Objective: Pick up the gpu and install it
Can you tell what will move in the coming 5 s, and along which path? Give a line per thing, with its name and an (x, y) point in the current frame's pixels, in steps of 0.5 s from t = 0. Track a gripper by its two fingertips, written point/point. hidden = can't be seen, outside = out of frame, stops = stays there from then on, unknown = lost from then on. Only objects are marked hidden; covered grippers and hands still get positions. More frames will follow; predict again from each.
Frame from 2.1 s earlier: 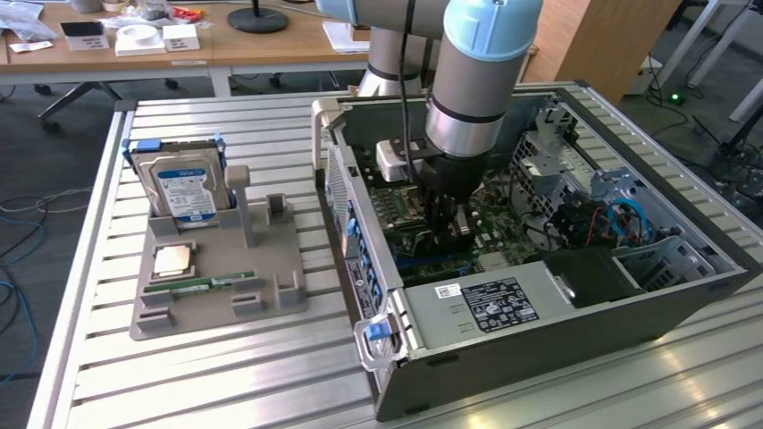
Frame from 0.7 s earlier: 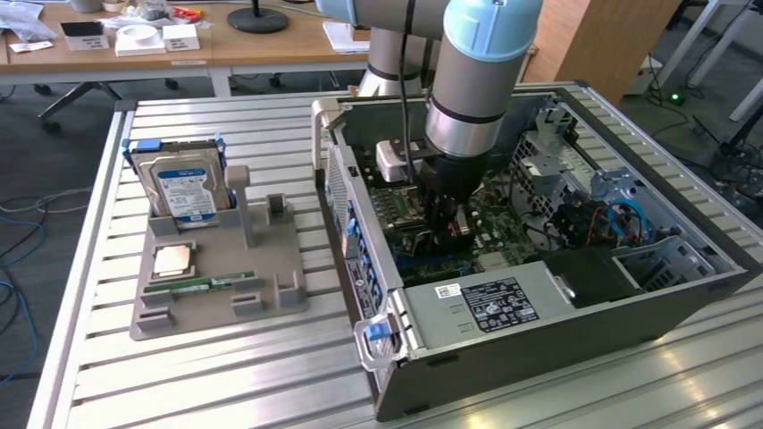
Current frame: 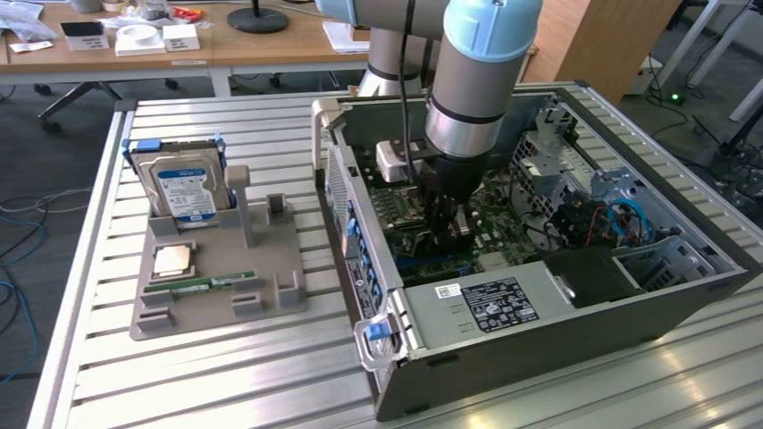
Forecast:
black two-finger gripper: (442, 243)/(440, 236) (442, 243)/(440, 236) (442, 243)/(440, 236) (442, 244)/(439, 236) (445, 247)/(437, 234) (448, 253)/(434, 230) (449, 253)/(433, 228) (451, 248)/(432, 222) (453, 241)/(432, 215) (454, 236)/(433, 210) (456, 224)/(435, 199)

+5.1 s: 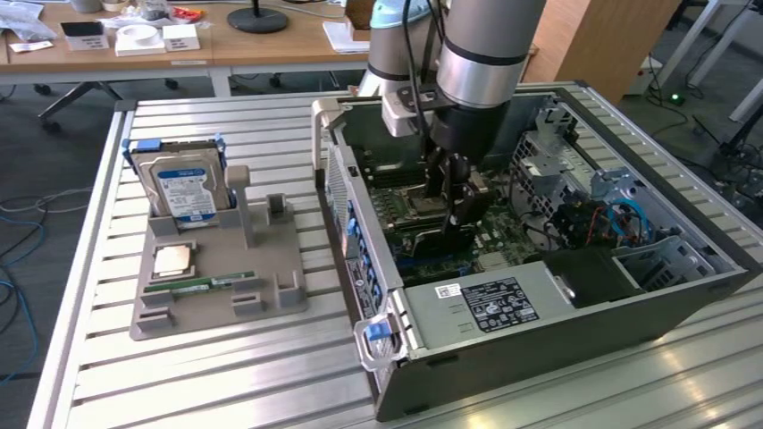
black two-finger gripper: (457, 222)/(435, 197) (457, 222)/(435, 196) (457, 221)/(435, 195) (458, 219)/(435, 193) (459, 215)/(436, 189) (460, 211)/(438, 185) stops

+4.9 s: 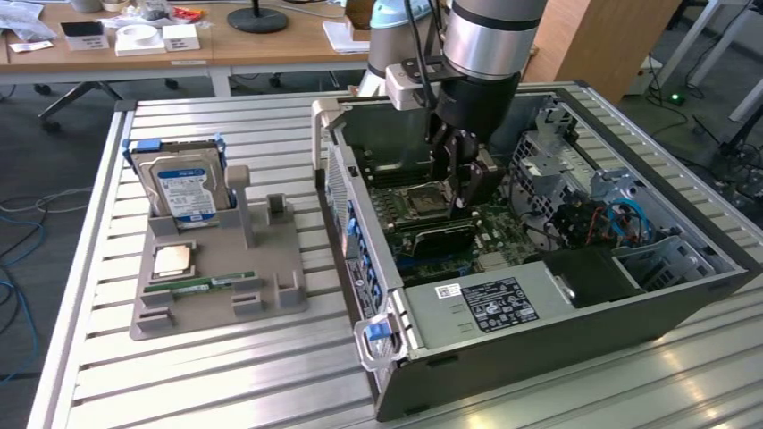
black two-finger gripper: (461, 206)/(439, 180) (457, 205)/(440, 185) (453, 203)/(442, 189) (448, 201)/(444, 195) (447, 200)/(445, 195) (447, 201)/(445, 196) (446, 204)/(444, 199) (445, 209)/(442, 204) stops

